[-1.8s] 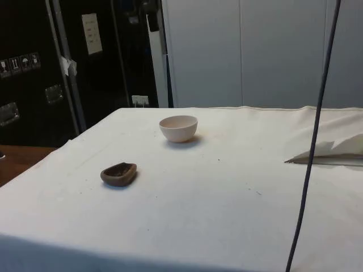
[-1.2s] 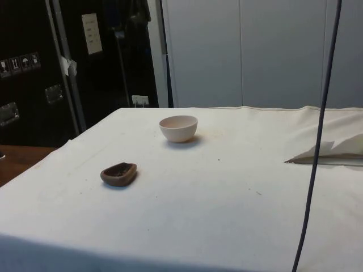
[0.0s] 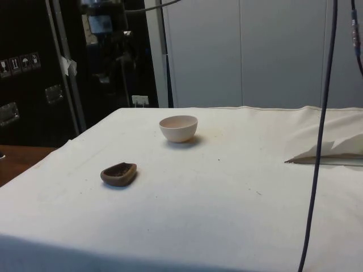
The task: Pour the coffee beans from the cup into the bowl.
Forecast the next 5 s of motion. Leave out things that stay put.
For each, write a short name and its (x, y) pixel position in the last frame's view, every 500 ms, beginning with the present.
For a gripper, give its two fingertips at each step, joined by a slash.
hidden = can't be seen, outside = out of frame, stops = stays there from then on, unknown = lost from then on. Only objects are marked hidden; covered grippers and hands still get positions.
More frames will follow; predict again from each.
black two-finger gripper: (110, 95)/(130, 82) (109, 107)/(130, 93) (109, 117)/(129, 102) (107, 131)/(127, 113) (105, 142)/(126, 124) (102, 152)/(123, 134) (100, 162)/(121, 143) (98, 172)/(119, 152) (98, 179)/(119, 159) (98, 183)/(119, 162) (98, 186)/(119, 164)

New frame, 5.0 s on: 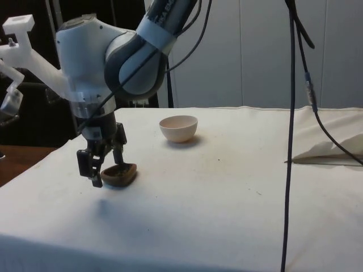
brown wooden cup: (119, 175) (119, 175) (119, 175) (118, 175) (117, 175) (116, 176) (116, 176) (115, 173) (111, 161) (108, 148) (109, 135)
black two-finger gripper: (98, 186)/(119, 164) (99, 190)/(120, 168) (96, 191)/(118, 169) (99, 191)/(115, 173) (104, 188)/(111, 179) (106, 187)/(109, 181) (106, 187)/(109, 181) (105, 185)/(108, 179) (102, 173)/(105, 167) (99, 160)/(103, 155) (99, 146)/(103, 141)

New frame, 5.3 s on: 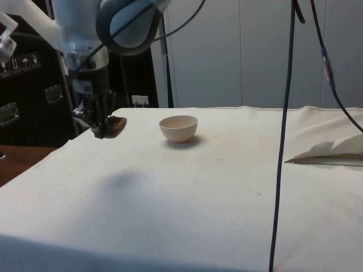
brown wooden cup: (109, 127) (117, 111) (125, 101) (134, 95) (143, 92) (151, 88) (155, 88) (157, 90) (162, 92) (170, 92) (168, 92)
black two-finger gripper: (99, 138)/(103, 133) (107, 121)/(111, 117) (115, 110)/(119, 107) (124, 104)/(128, 101) (132, 100)/(136, 96) (141, 96)/(145, 93) (145, 95)/(149, 92) (146, 95)/(150, 93) (151, 96)/(155, 94) (159, 96)/(163, 94) (159, 95)/(163, 93)

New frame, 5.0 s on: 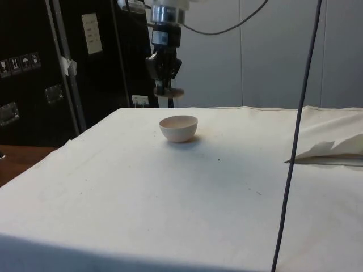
brown wooden cup: (168, 92) (168, 95) (168, 98) (169, 98) (170, 99) (170, 99) (170, 100) (171, 98) (170, 93) (169, 89) (169, 84)
black two-finger gripper: (159, 95)/(163, 93) (160, 95)/(164, 94) (160, 96)/(164, 94) (162, 95)/(166, 94) (163, 94)/(167, 93) (164, 93)/(167, 92) (165, 93)/(168, 92) (166, 89)/(169, 90) (165, 82)/(169, 83) (165, 76)/(169, 78) (166, 71)/(169, 73)

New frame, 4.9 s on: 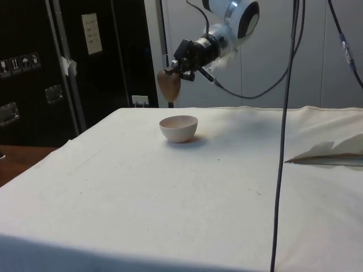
brown wooden cup: (169, 85) (171, 80) (171, 76) (172, 73) (171, 72) (171, 67) (172, 66) (172, 66) (172, 66) (172, 66) (170, 70)
black two-finger gripper: (166, 72)/(169, 74) (167, 66)/(170, 69) (168, 61)/(171, 64) (169, 57)/(172, 60) (168, 55)/(172, 58) (170, 50)/(173, 54) (171, 49)/(173, 53) (171, 48)/(173, 52) (171, 48)/(173, 52) (171, 48)/(173, 52) (168, 52)/(171, 56)

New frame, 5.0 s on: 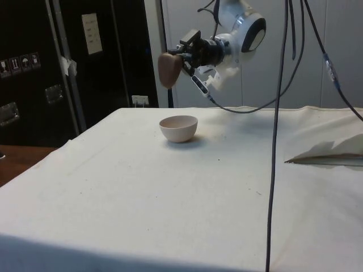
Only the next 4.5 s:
brown wooden cup: (170, 70) (167, 76) (164, 80) (162, 84) (160, 87) (158, 90) (156, 94) (155, 98) (154, 104) (153, 110)
black two-finger gripper: (168, 52)/(171, 56) (164, 58)/(167, 62) (161, 63)/(164, 67) (158, 67)/(162, 70) (156, 70)/(159, 73) (153, 75)/(157, 77) (151, 79)/(155, 82) (150, 85)/(154, 86) (150, 93)/(154, 93) (149, 101)/(153, 100)

